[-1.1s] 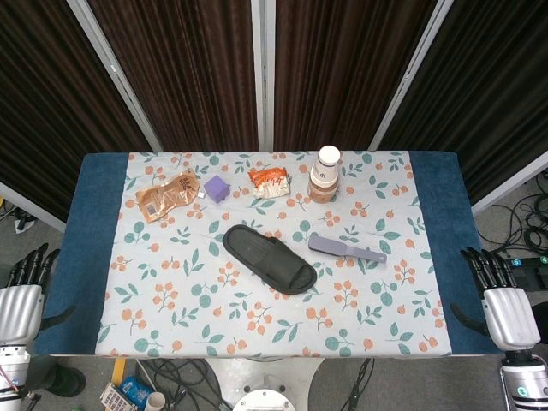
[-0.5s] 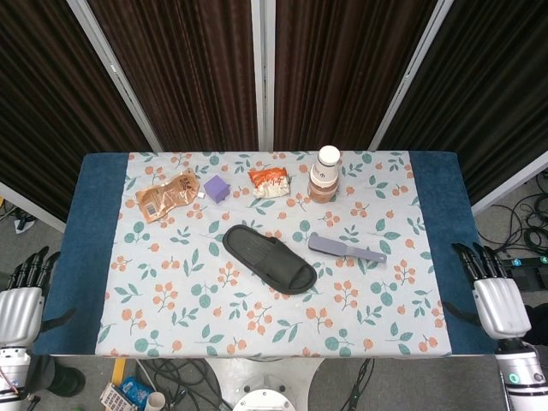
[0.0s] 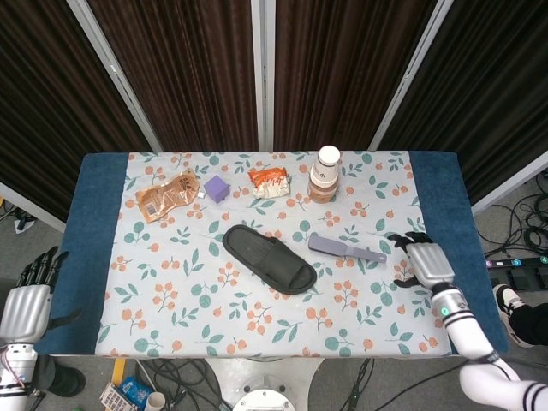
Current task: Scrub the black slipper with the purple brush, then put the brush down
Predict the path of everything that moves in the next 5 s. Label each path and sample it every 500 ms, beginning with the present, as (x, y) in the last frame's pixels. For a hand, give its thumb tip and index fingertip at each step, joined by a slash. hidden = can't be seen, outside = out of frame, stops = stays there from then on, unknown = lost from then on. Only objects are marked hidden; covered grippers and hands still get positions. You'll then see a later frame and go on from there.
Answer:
purple brush: (346, 248) (346, 248) (346, 249) (345, 250) (343, 249) (342, 245) (348, 234) (350, 229) (347, 230) (342, 241) (312, 254)
left robot hand: (81, 311)/(68, 252) (80, 312)/(67, 253) (78, 314)/(65, 254) (77, 314)/(63, 255) (76, 313)/(60, 255) (91, 299)/(83, 240) (148, 275)/(162, 223) (196, 263)/(224, 219) (225, 259)/(257, 223) (230, 259)/(255, 229) (228, 261)/(254, 231)
right robot hand: (394, 282)/(388, 237) (373, 275)/(369, 241) (361, 274)/(359, 246) (354, 273)/(355, 247) (349, 264)/(351, 246) (351, 256)/(350, 240) (361, 246)/(357, 228) (364, 241)/(360, 223) (360, 243)/(355, 225) (355, 252)/(350, 234) (328, 262)/(319, 246)

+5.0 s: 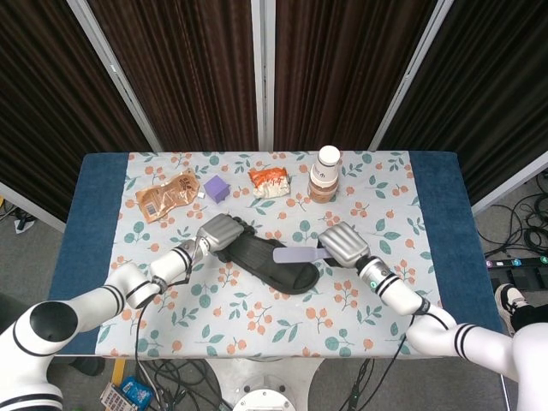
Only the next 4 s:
purple brush: (312, 254) (304, 262) (306, 269) (299, 261) (299, 266) (298, 278) (325, 259) (349, 251) (349, 259)
left robot hand: (228, 261)/(254, 231) (226, 262)/(252, 231) (225, 262)/(251, 231) (224, 262)/(251, 231) (223, 262)/(250, 231) (223, 262)/(249, 231) (222, 258)/(250, 223) (208, 249)/(230, 205) (180, 247)/(196, 199)
right robot hand: (328, 262)/(319, 246) (321, 267)/(310, 252) (324, 273)/(312, 259) (315, 265)/(304, 251) (318, 270)/(306, 256) (313, 282)/(301, 268) (343, 266)/(333, 250) (362, 262)/(353, 242) (360, 271)/(345, 241)

